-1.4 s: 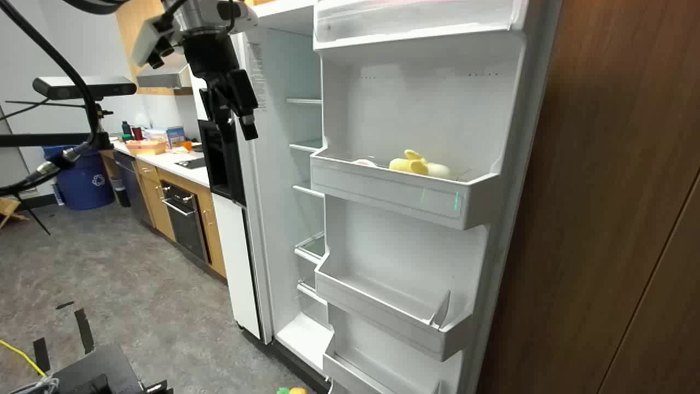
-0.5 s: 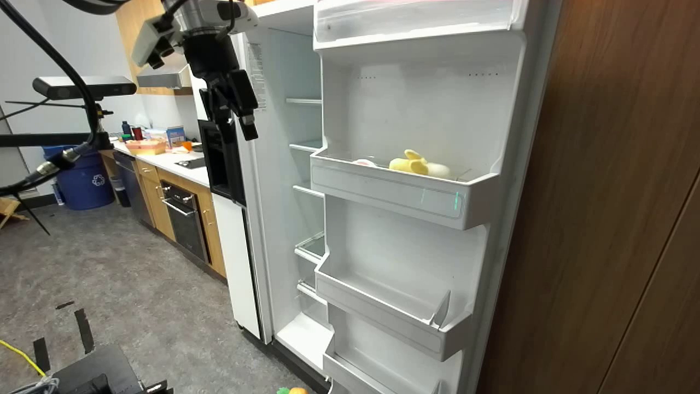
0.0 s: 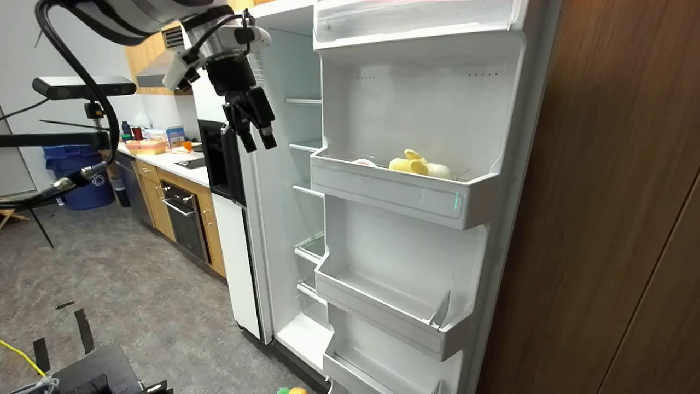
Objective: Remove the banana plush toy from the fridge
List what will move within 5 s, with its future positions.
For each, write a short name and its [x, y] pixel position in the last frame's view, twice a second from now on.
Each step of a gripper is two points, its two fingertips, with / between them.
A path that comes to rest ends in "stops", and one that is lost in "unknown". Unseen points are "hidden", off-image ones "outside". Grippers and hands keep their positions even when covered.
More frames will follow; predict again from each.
robot gripper: [250, 150]/[270, 147] [276, 145]/[298, 142] [301, 140]/[326, 138] [325, 136]/[352, 134] [325, 137]/[352, 135] [327, 139]/[353, 138] [331, 139]/[357, 138] [334, 138]/[359, 137] [334, 138]/[359, 137] [336, 139]/[361, 137] [349, 142]/[373, 144]

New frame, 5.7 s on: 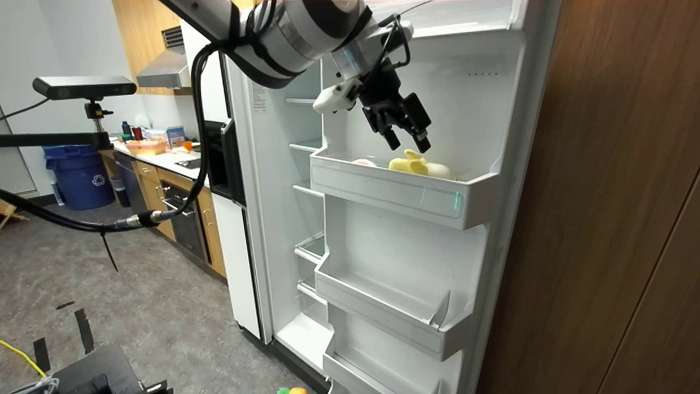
robot gripper: [395, 148]/[424, 150] [405, 151]/[437, 156] [393, 153]/[424, 159] [381, 155]/[409, 160] [385, 160]/[405, 163] [389, 161]/[402, 163] [394, 157]/[401, 157] [392, 156]/[408, 157] [388, 159]/[413, 162] [395, 161]/[414, 162] [406, 162]/[414, 161]

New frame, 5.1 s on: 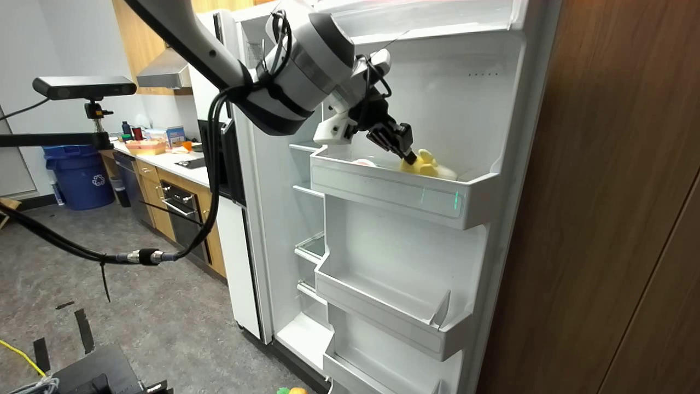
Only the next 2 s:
banana plush toy: [427, 167] [406, 155] [382, 147] [353, 144] [324, 141]
robot gripper: [409, 162]/[413, 161] [389, 146]/[394, 145] [366, 134]/[370, 133] [337, 129]/[341, 128] [308, 123]/[313, 122]

